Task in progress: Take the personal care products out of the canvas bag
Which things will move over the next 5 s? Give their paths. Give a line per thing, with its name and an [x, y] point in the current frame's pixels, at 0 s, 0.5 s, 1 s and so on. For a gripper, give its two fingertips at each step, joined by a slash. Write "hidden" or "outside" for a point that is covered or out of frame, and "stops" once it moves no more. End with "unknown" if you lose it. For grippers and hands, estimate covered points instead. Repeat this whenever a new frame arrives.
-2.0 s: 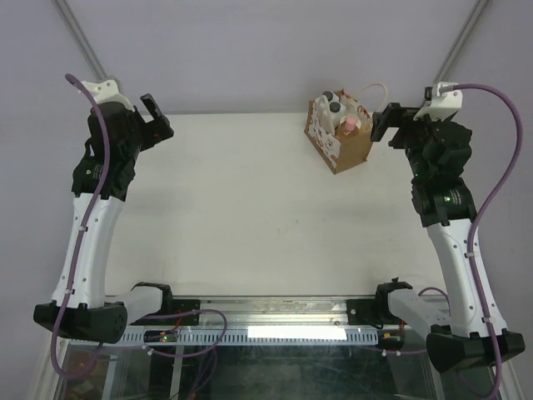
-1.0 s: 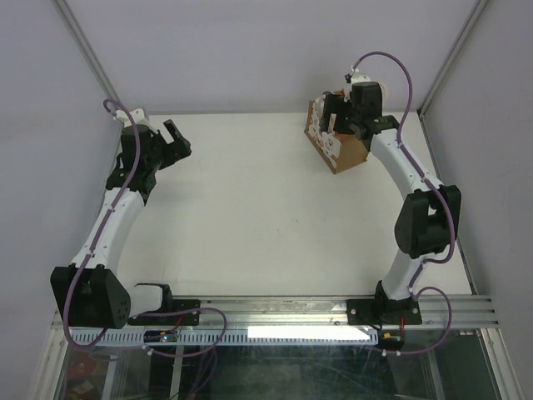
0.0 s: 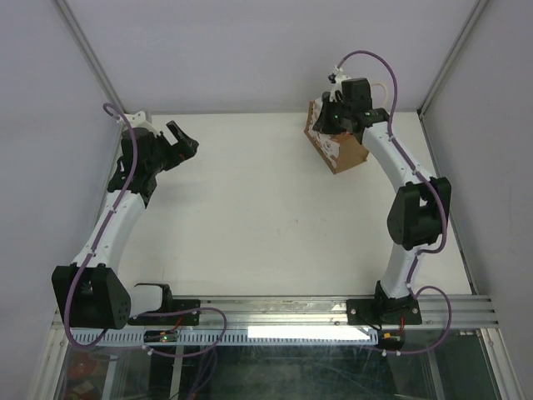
patterned canvas bag: [339, 134] [327, 153] [314, 179] [308, 192] stops
peach bottle with pink cap: [346, 136] hidden hidden hidden [325, 205] stops
white bottle with dark cap: [323, 110] [309, 130] [294, 158] [286, 175] stops
white bottle with dark cap: hidden hidden [304, 168] [297, 185] stops
robot's left gripper: [172, 155]/[195, 142] [186, 159]/[207, 146] [214, 174]/[229, 160] [246, 186]/[260, 175] [269, 191]/[285, 181] [278, 182]/[295, 172] [281, 175]/[300, 167] [274, 190]/[293, 187] [269, 197]/[287, 195] stops
robot's right gripper: [314, 128]/[314, 128] [305, 158]/[306, 158] [293, 199]/[293, 198] [292, 228]/[293, 228] [307, 203]/[333, 198] [324, 188]/[354, 189] [324, 192]/[352, 192] [319, 189]/[343, 184] [318, 189]/[332, 186] [318, 188]/[331, 185] [316, 188]/[327, 184]

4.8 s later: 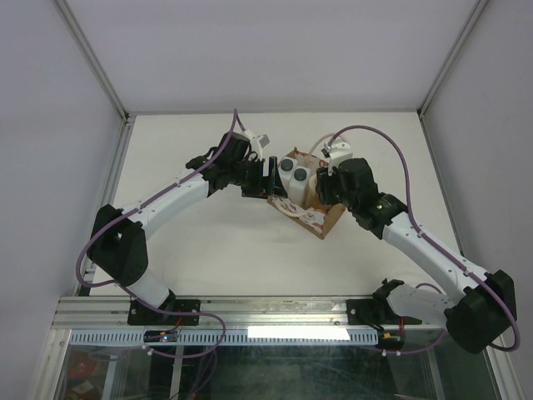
peach bottle with pink cap: [325, 205] [325, 205] [325, 205] [325, 205] [327, 202] [332, 193] [342, 174] [369, 162] [386, 157] [385, 145] [384, 132]
robot's left gripper: [269, 196]/[286, 195] [268, 196]/[286, 196] [268, 196]/[286, 196] [269, 197]/[287, 196] [268, 197]/[288, 195] [265, 197]/[288, 195] [261, 191]/[285, 188] [247, 171]/[272, 168] [239, 153]/[265, 151] [229, 147]/[254, 144] [233, 137]/[258, 135]
robot's right gripper: [316, 188]/[327, 184] [315, 189]/[329, 184] [315, 189]/[329, 185] [318, 187]/[326, 184] [322, 187]/[331, 184] [326, 170]/[336, 167] [341, 140]/[351, 138] [372, 125]/[383, 125] [395, 125]/[405, 127] [392, 121]/[401, 122] [390, 106]/[398, 108]

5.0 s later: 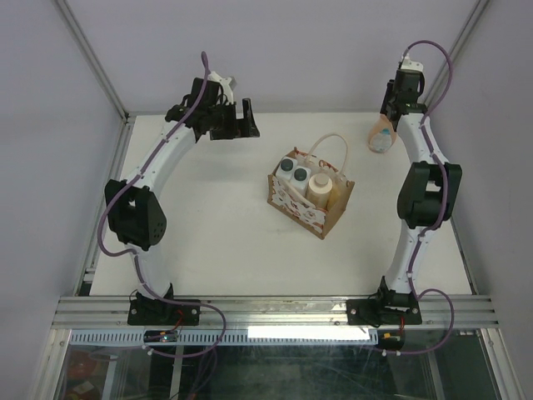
slim tan tube: [334, 197] [334, 197] [334, 197] [334, 197] [334, 197] [334, 197] [334, 197] [338, 187] [349, 169] [370, 153] [387, 147]
robot's left gripper: [233, 137]/[258, 134] [236, 130]/[261, 127] [240, 128]/[264, 125] [243, 126]/[266, 121] [244, 128]/[267, 122] [244, 129]/[267, 123] [244, 134]/[267, 128] stops
robot's right gripper: [390, 106]/[398, 108] [384, 105]/[403, 108] [372, 111]/[397, 115] [322, 151]/[340, 149] [327, 186]/[342, 182] [332, 193]/[341, 190] [337, 191]/[337, 191] [344, 175]/[344, 175] [362, 154]/[362, 154] [387, 132]/[387, 132] [404, 132]/[404, 132]

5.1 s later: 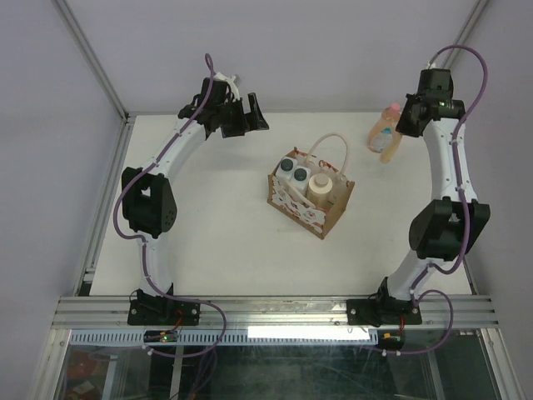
robot's left gripper: [245, 133]/[268, 127] [243, 132]/[265, 127] [238, 131]/[261, 124] [236, 129]/[258, 122] [236, 133]/[258, 126] [238, 146]/[259, 134] [239, 151]/[259, 137] [233, 150]/[254, 137] [239, 150]/[260, 137] [239, 146]/[260, 133] [239, 146]/[260, 133]
robot's right gripper: [404, 131]/[404, 131] [401, 133]/[401, 133] [399, 132]/[399, 132] [396, 135]/[399, 135] [387, 132]/[403, 136] [352, 131]/[374, 135] [320, 159]/[342, 157] [322, 171]/[345, 168] [321, 180]/[346, 175] [320, 185]/[345, 179] [314, 175]/[339, 167]

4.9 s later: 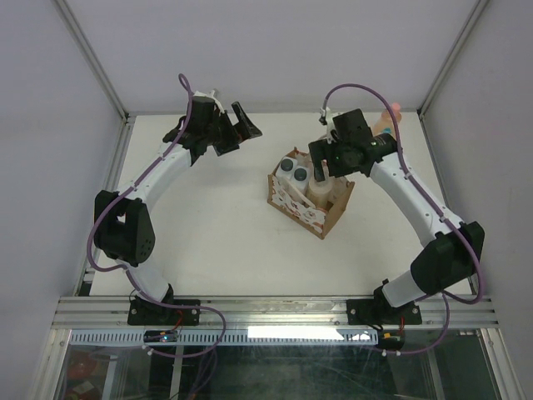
cream cylindrical bottle: [319, 192] [319, 192] [321, 192] [322, 191] [322, 191] [322, 188] [328, 179] [349, 166] [373, 152] [388, 165] [389, 167]
robot's left gripper: [239, 146]/[260, 133] [239, 147]/[261, 135] [238, 148]/[260, 138] [237, 150]/[260, 140] [238, 150]/[261, 141] [237, 155]/[260, 145] [235, 169]/[257, 159] [233, 167]/[255, 158] [236, 161]/[258, 153] [232, 159]/[256, 154] [229, 154]/[254, 150]
robot's right gripper: [316, 177]/[341, 170] [312, 185]/[335, 178] [310, 189]/[331, 182] [308, 191]/[328, 184] [310, 191]/[329, 185] [312, 182]/[332, 179] [324, 169]/[343, 174] [340, 143]/[354, 157] [380, 132]/[390, 149] [386, 151]/[401, 165] [387, 155]/[406, 163]

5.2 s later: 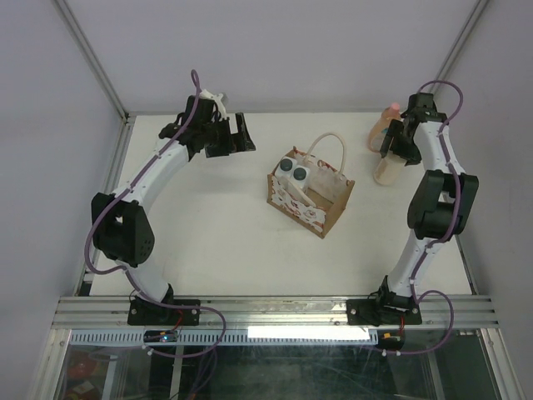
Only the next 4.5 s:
white bottle with dark cap: [298, 186] [298, 186] [298, 186] [298, 186] [298, 186] [299, 186] [300, 186] [303, 186] [307, 188] [309, 188]
robot's left gripper: [229, 153]/[253, 148] [229, 149]/[254, 144] [229, 148]/[254, 143] [228, 163]/[252, 156] [233, 171]/[255, 163] stops
robot's right gripper: [385, 157]/[405, 163] [385, 157]/[405, 163] [384, 153]/[410, 160] [380, 160]/[407, 170] [325, 159]/[347, 163] [293, 177]/[316, 180] [288, 183]/[312, 184] [290, 185]/[310, 184] [301, 185]/[315, 181] [296, 185]/[316, 180]

